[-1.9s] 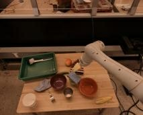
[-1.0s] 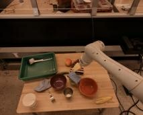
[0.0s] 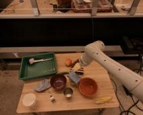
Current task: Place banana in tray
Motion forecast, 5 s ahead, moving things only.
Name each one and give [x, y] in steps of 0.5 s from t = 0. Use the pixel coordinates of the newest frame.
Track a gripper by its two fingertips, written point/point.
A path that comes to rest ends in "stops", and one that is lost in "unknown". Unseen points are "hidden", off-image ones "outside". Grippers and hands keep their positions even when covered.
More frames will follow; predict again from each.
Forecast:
red-orange bowl: [88, 87] [88, 87] [88, 87] [88, 87] [88, 87] [88, 87] [88, 87] [88, 87] [87, 87] [87, 87] [85, 87]
robot's right gripper: [85, 65]/[74, 71] [86, 65]/[74, 71] [95, 66]/[79, 67] [109, 76]/[92, 71] [114, 92]/[97, 82] [114, 100]/[99, 87] [117, 104]/[103, 90] [115, 103]/[102, 90] [113, 102]/[100, 89] [106, 101]/[94, 89] [105, 100]/[94, 90]

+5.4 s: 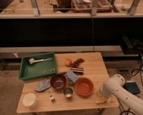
yellow banana: [103, 100] [102, 95] [100, 90] [93, 75] [80, 65] [72, 62] [70, 62] [62, 60] [55, 61] [49, 63] [46, 64]
robot's right gripper: [102, 97]/[97, 93] [100, 95]/[99, 94] [100, 88]/[99, 87] [95, 70]/[94, 70] [80, 62]/[79, 62] [72, 59]/[71, 59] [71, 59]/[70, 59] [62, 57]/[62, 57] [56, 57]/[54, 56] [54, 60]/[44, 58] [51, 61]/[38, 59]

